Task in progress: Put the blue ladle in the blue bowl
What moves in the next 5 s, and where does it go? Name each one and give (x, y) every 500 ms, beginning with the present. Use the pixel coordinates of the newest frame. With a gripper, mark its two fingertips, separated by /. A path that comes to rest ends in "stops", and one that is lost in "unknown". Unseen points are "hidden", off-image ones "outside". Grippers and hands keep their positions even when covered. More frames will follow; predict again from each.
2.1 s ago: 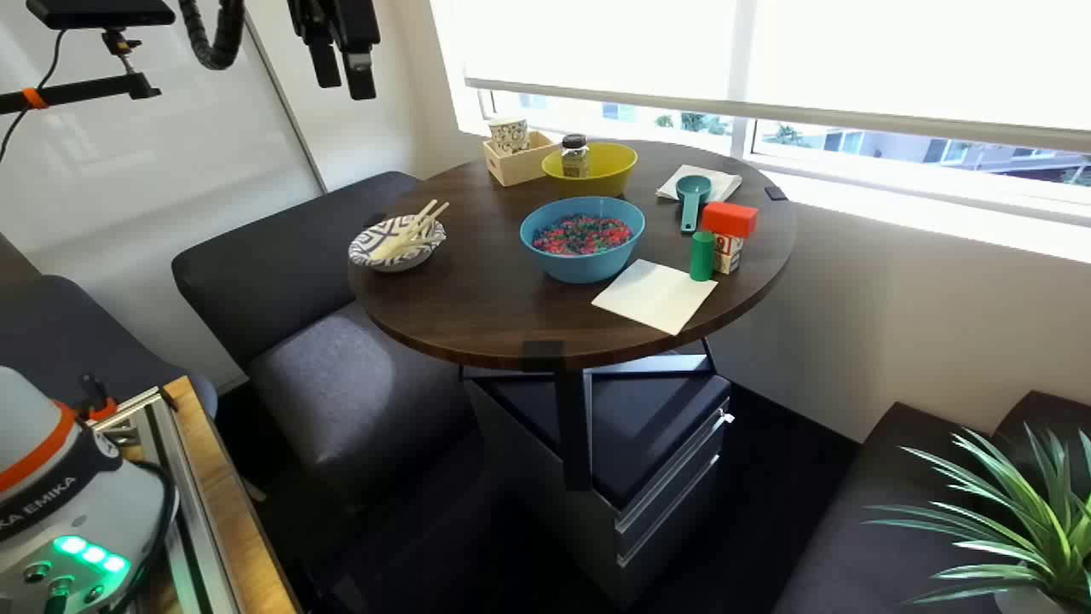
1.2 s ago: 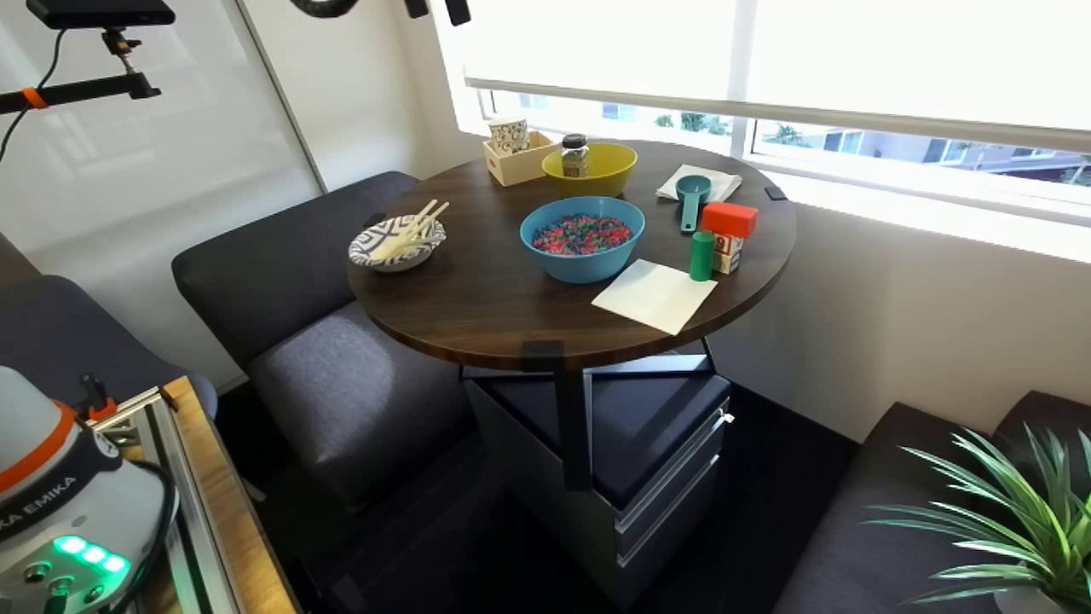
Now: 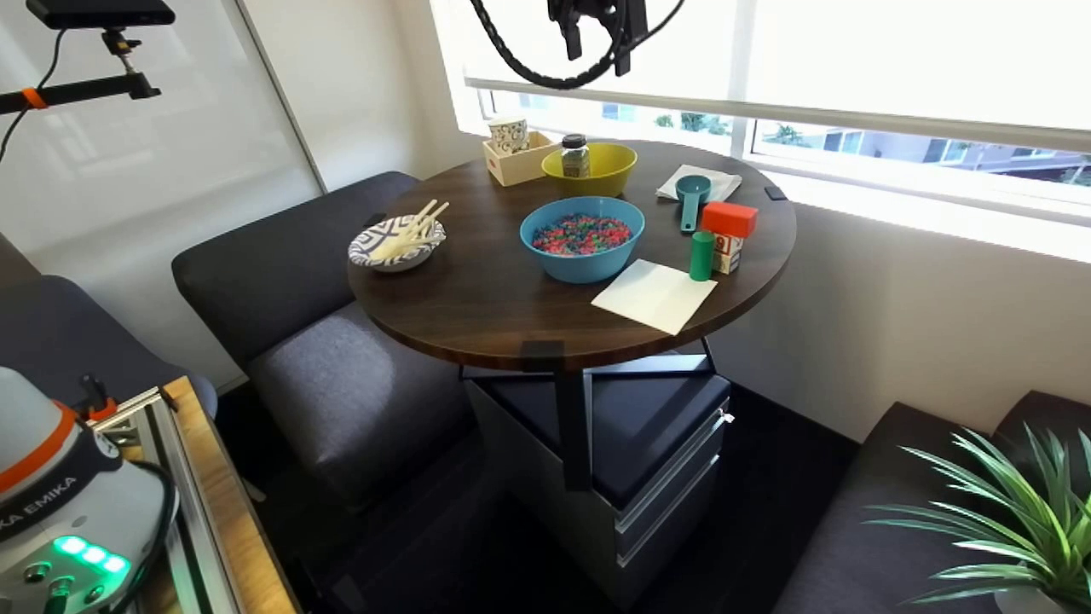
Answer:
blue ladle: (692, 200) (692, 200) (692, 200) (692, 200) (692, 200) (692, 200) (692, 200) (691, 200) (687, 194) (685, 166) (697, 116)
gripper: (623, 78)/(579, 64) (663, 126)/(618, 109) (691, 140)/(639, 132) (691, 178)/(640, 176) (701, 197)/(650, 195) (716, 181)/(664, 182) (723, 201)/(672, 201) (717, 219)/(678, 217) (684, 224)/(675, 223) (683, 191)/(679, 190) (700, 138)/(696, 137)

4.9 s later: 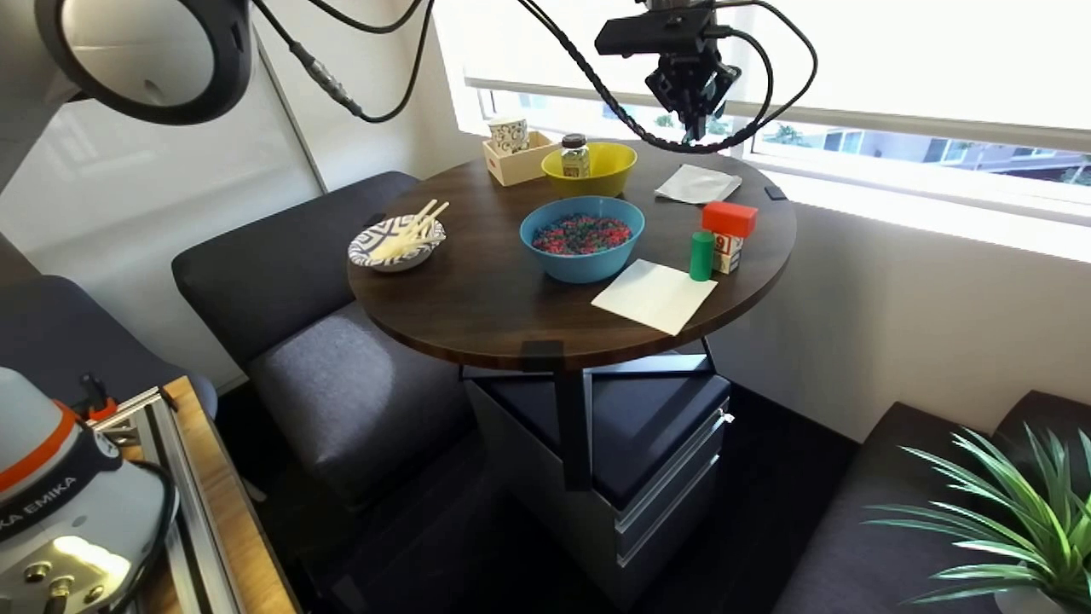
blue ladle: (697, 116) (694, 121) (644, 147) (630, 145) (636, 172) (548, 178) (519, 163) (566, 158) (575, 189) (579, 215) (581, 225)
gripper: (699, 142)/(695, 141) (683, 147)/(678, 147) (626, 176)/(622, 175) (608, 177)/(605, 175) (631, 206)/(626, 206) (543, 210)/(536, 211) (525, 192)/(519, 193) (581, 177)/(575, 181) (594, 207)/(588, 211) (594, 243)/(589, 246) (613, 231)/(586, 251)

